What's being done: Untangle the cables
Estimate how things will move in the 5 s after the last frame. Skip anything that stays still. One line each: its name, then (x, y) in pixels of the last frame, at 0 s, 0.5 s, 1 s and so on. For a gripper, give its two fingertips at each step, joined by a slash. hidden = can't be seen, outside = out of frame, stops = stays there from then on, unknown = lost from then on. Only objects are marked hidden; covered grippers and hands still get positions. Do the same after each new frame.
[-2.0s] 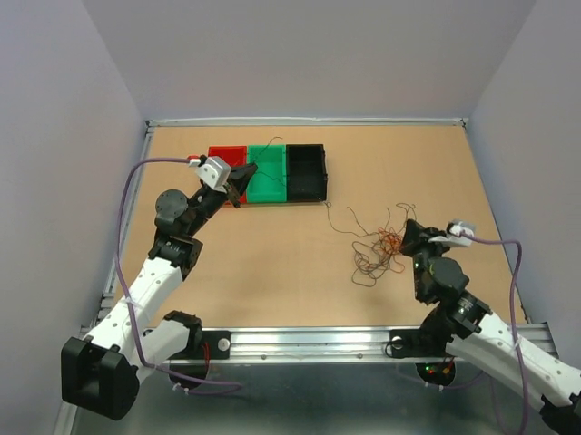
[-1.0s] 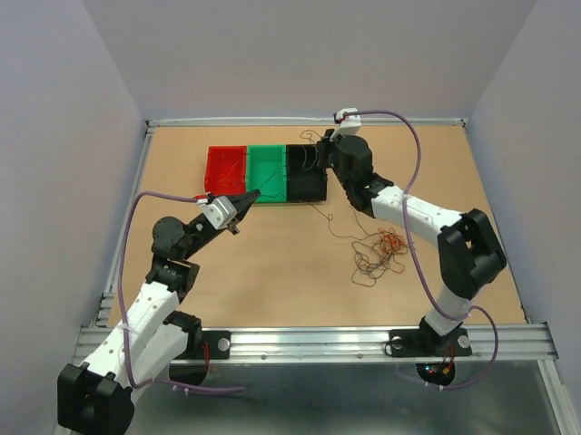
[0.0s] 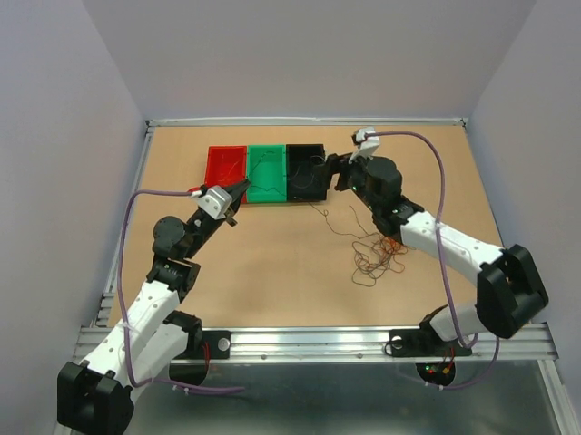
orange cable: (388, 246) (380, 246) (366, 245) (323, 234) (310, 232) stops
thin black cable: (294, 194) (281, 190) (273, 188) (307, 194) (315, 193) (321, 189) (321, 188) (319, 186) (315, 177) (308, 175) (276, 169)
thin black cable: (375, 243) (370, 245) (358, 247) (310, 235) (299, 233) stops
thin grey cable: (369, 266) (365, 266) (356, 265) (324, 262) (316, 261) stops
thin grey cable: (378, 253) (372, 253) (362, 252) (324, 243) (314, 240) stops
robot's left gripper: (248, 180)/(248, 180) (233, 171)/(233, 171) (215, 163)/(215, 163) (275, 196)/(276, 198) (293, 209)/(296, 227) (289, 196)/(297, 218) (290, 196)/(300, 217) (288, 194)/(298, 215) (287, 191)/(297, 211) (256, 169)/(274, 189) (219, 155)/(241, 164)
robot's right gripper: (315, 167)/(337, 160) (311, 224)/(327, 208) (315, 224)/(315, 224) (310, 206)/(310, 206) (307, 201)/(307, 201) (315, 208)/(329, 201) (315, 200)/(331, 198) (314, 197)/(315, 197) (323, 165)/(323, 165) (319, 166)/(319, 166) (288, 149)/(288, 149)

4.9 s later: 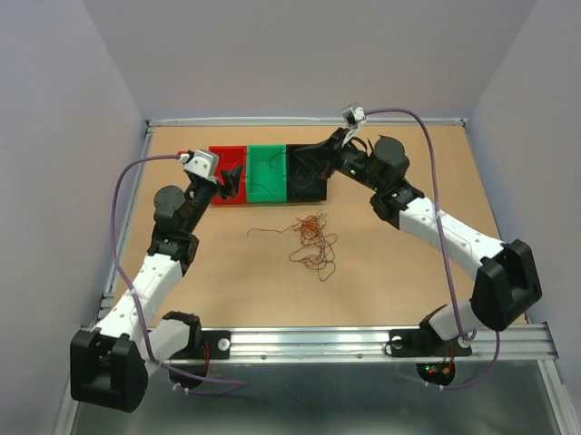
thin black cable: (279, 170) (268, 165) (268, 168) (267, 170) (264, 174) (264, 174) (268, 167) (266, 175) (264, 175) (264, 177) (271, 175)
robot's right gripper: (294, 153)/(294, 153) (272, 145)/(272, 145) (278, 155)/(278, 155) (269, 154)/(269, 154) (256, 160)/(256, 160) (255, 151)/(255, 151) (274, 150)/(274, 150) (270, 171)/(270, 171) (263, 165)/(263, 165) (262, 171)/(262, 171) (269, 181)/(269, 181)

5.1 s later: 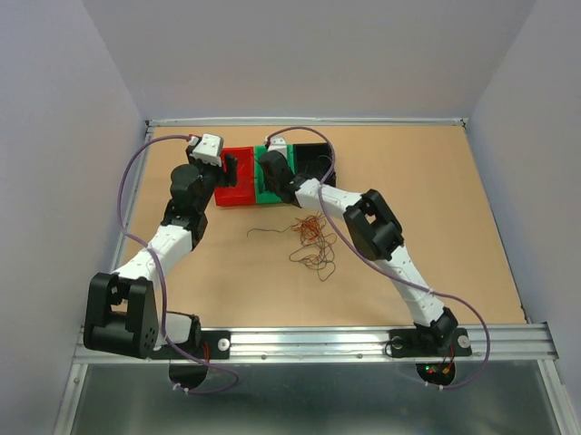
red bin: (234, 177) (248, 177) stops
green bin: (274, 174) (286, 170) stops
black bin: (315, 171) (325, 165) stops
orange cable: (311, 232) (311, 232) (311, 232) (311, 232) (311, 232) (311, 232) (312, 233) (311, 231) (312, 223) (333, 212) (322, 233)
thin black cable: (272, 175) (285, 171) stops
thin black cable: (299, 233) (299, 233) (299, 233) (299, 233) (299, 233) (299, 233) (306, 226) (310, 201) (306, 170) (323, 182) (320, 198)
thin grey cable: (316, 261) (316, 261) (316, 261) (316, 261) (316, 261) (316, 261) (314, 264) (308, 271) (299, 279) stops
thin grey cable: (314, 240) (314, 240) (314, 240) (314, 240) (314, 240) (314, 240) (314, 239) (308, 231) (304, 217) (331, 204) (321, 230)
robot's left gripper: (215, 154)/(236, 159) (220, 154)/(241, 162) (222, 153)/(244, 162) (257, 168)/(274, 187) (298, 203)/(305, 229) (303, 223)/(303, 223) (310, 209)/(310, 209) (319, 151)/(319, 151) (310, 90)/(310, 90) (318, 149)/(318, 149) (326, 158)/(326, 158)
robot's right gripper: (275, 179)/(275, 179) (284, 179)/(287, 179) (280, 169)/(293, 167) (304, 188)/(328, 184) (334, 194)/(362, 193) (336, 197)/(362, 195) (327, 207)/(349, 200) (306, 219)/(322, 208) (305, 214)/(325, 200) (336, 214)/(359, 199) (318, 217)/(324, 211)

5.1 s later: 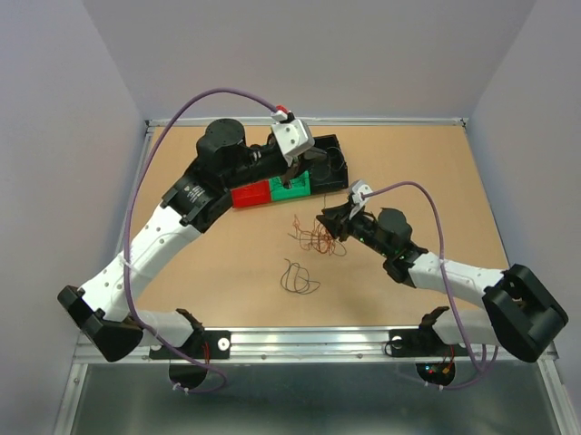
orange cable: (318, 238) (315, 230) (318, 234) (325, 233) (330, 234) (329, 238) (325, 239) (323, 242) (322, 243) (322, 242) (310, 243)
thin black cable: (319, 201) (279, 162) (272, 153) (311, 184) (319, 214) (320, 221) (316, 221) (316, 222) (316, 222) (313, 220) (312, 178)
thin grey cable: (317, 237) (312, 228) (315, 230) (321, 227) (327, 230) (326, 234) (323, 234) (320, 236) (318, 238) (318, 238) (310, 238)
robot's left gripper: (326, 154)/(326, 154) (240, 26)/(240, 26) (221, 43)/(221, 43) (291, 136)/(291, 136) (326, 192)/(327, 192) (325, 186)/(332, 209) (322, 195)/(322, 196) (319, 197)/(319, 198) (318, 188)/(319, 208) (318, 197)/(318, 197) (320, 166)/(320, 166)
robot's right gripper: (315, 216)/(318, 212) (304, 214)/(304, 214) (309, 214)/(309, 214) (320, 211)/(320, 211) (321, 212)/(321, 212) (320, 214)/(320, 214) (318, 217)/(318, 217) (314, 222)/(314, 222) (314, 222)/(314, 222) (315, 221)/(315, 221) (306, 222)/(306, 222)

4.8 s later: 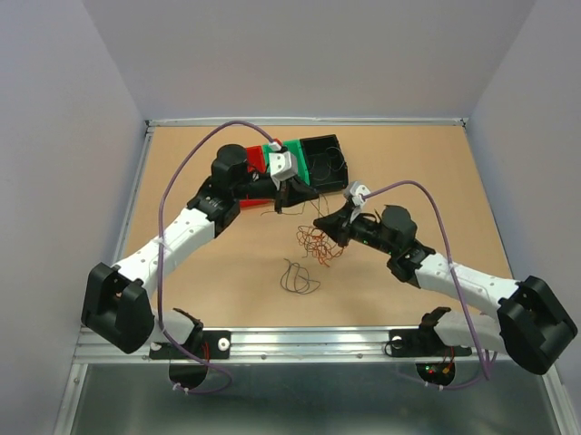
orange cable: (320, 243) (296, 242) stops
thin black cable: (308, 217) (320, 120) (304, 89) (294, 133) (288, 136) (282, 163) (283, 164) (285, 169) stops
thin grey cable: (317, 238) (300, 237) stops
robot's left gripper: (318, 193)/(318, 193) (298, 93)/(298, 93) (289, 54)/(289, 54) (284, 107)/(284, 107) (271, 112)/(271, 112) (264, 158)/(264, 158) (269, 160)/(269, 160) (268, 168)/(268, 168) (260, 173)/(260, 173) (276, 152)/(276, 152) (285, 167)/(285, 167)
robot's right gripper: (312, 223)/(312, 223) (299, 220)/(299, 220) (305, 211)/(305, 211) (339, 198)/(339, 198) (343, 198)/(343, 198) (343, 199)/(343, 199) (343, 199)/(343, 199) (339, 203)/(339, 203) (337, 206)/(337, 206) stops

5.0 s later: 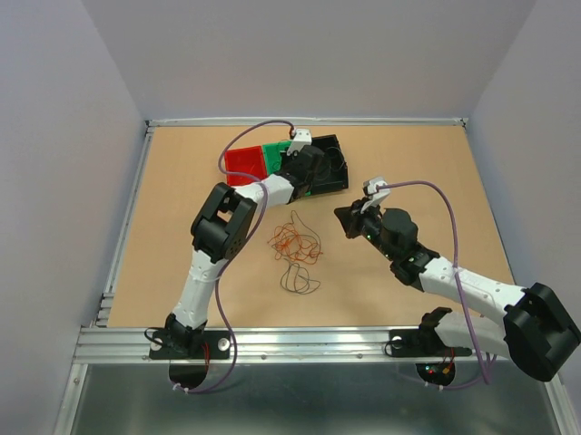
orange cable: (294, 243) (294, 243) (294, 243) (294, 243) (294, 243) (294, 243) (294, 243) (294, 243) (296, 244) (310, 249) (328, 255)
thin grey cable: (301, 237) (301, 237) (301, 237) (301, 237) (301, 237) (301, 237) (301, 237) (301, 237) (305, 229) (319, 204) (326, 172)
robot's left gripper: (285, 167)/(285, 167) (287, 174)/(287, 174) (282, 175)/(286, 176) (276, 163)/(289, 163) (267, 159)/(286, 161) (277, 184)/(296, 205) (273, 193)/(289, 212) (254, 176)/(274, 193) (259, 182)/(277, 200) (262, 181)/(280, 203) (284, 202)/(294, 231)
robot's right gripper: (334, 209)/(334, 209) (335, 207)/(335, 207) (336, 206)/(336, 206) (336, 206)/(336, 206) (333, 209)/(333, 209) (316, 222)/(326, 214) (304, 226)/(311, 221) (297, 224)/(301, 221) (306, 220)/(306, 220) (325, 190)/(325, 190) (327, 148)/(327, 148)

